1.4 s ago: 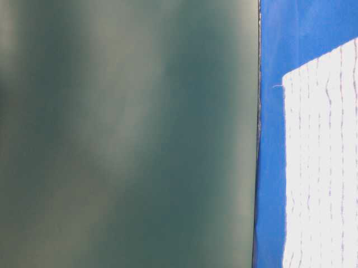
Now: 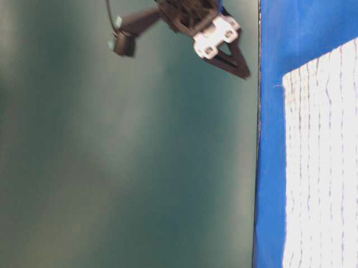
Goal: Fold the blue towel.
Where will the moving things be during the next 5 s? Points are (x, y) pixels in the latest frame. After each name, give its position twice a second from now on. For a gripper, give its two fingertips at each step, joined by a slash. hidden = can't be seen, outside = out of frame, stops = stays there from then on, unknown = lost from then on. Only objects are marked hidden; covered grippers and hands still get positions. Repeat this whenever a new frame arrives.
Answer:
white towel with blue stripes: (323, 165) (323, 165) (323, 165) (321, 164) (317, 161) (317, 159) (325, 152) (338, 141) (340, 146) (342, 152) (342, 152)
left gripper: (248, 76)/(246, 78) (263, 80)/(261, 82) (279, 85)/(277, 87) (281, 87)/(279, 89) (265, 86)/(263, 88) (264, 82)/(262, 84) (273, 70)/(270, 73) (302, 49)/(297, 54) (304, 49)/(292, 57) (307, 49)/(288, 59) (325, 60)/(316, 65)

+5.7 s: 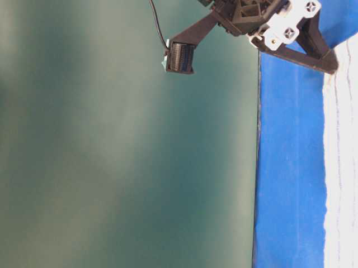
white towel with blue stripes: (342, 152) (342, 151) (319, 140) (295, 149) (285, 168) (274, 174) (277, 116) (294, 41) (306, 55) (310, 109) (310, 115)
left gripper: (336, 70)/(333, 72) (333, 70)/(331, 73) (266, 64)/(263, 67) (225, 67)/(223, 70) (206, 93)/(204, 95) (190, 112)/(188, 115) (185, 116)/(183, 119) (198, 89)/(195, 91) (217, 96)/(215, 99) (217, 132)/(215, 134) (215, 133)/(213, 135)
right gripper: outside outside outside outside outside (235, 211)/(230, 208) (230, 106)/(224, 103) (252, 3)/(245, 0) (305, 28)/(297, 25) (347, 116)/(339, 111) (347, 129)/(334, 124)

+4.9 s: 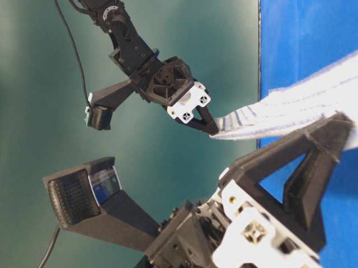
white towel with blue stripes: (310, 110) (312, 129) (318, 130) (318, 130) (318, 130) (318, 130) (318, 130) (318, 130) (318, 130) (314, 129) (310, 128)
left gripper: (218, 132)/(215, 134) (202, 128)/(199, 129) (169, 89)/(166, 92) (147, 45)/(142, 48) (169, 49)/(163, 53) (203, 76)/(200, 79) (252, 95)/(249, 97) (278, 102)/(276, 104) (281, 102)/(279, 104) (273, 100)/(271, 102) (264, 96)/(262, 98)
right gripper: (350, 119)/(341, 114) (317, 173)/(297, 163) (208, 246)/(201, 227) (155, 257)/(148, 253) (175, 244)/(169, 241) (223, 201)/(218, 199) (263, 170)/(258, 168) (279, 161)/(276, 158) (281, 159)/(277, 156) (272, 157)/(269, 154) (263, 158)/(259, 156)

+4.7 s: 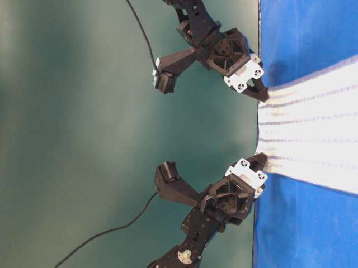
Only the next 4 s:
white towel with blue stripes: (312, 128) (309, 128) (312, 128) (326, 126) (334, 122) stops
left gripper: (268, 98)/(266, 100) (261, 94)/(259, 97) (273, 86)/(271, 90) (311, 73)/(307, 77) (340, 61)/(336, 66) (350, 56)/(337, 63) outside outside outside
right gripper: (266, 156)/(263, 154) (260, 160)/(256, 157) (275, 168)/(270, 166) (321, 179)/(313, 176) (357, 182)/(349, 178) (357, 194)/(351, 181) outside outside outside

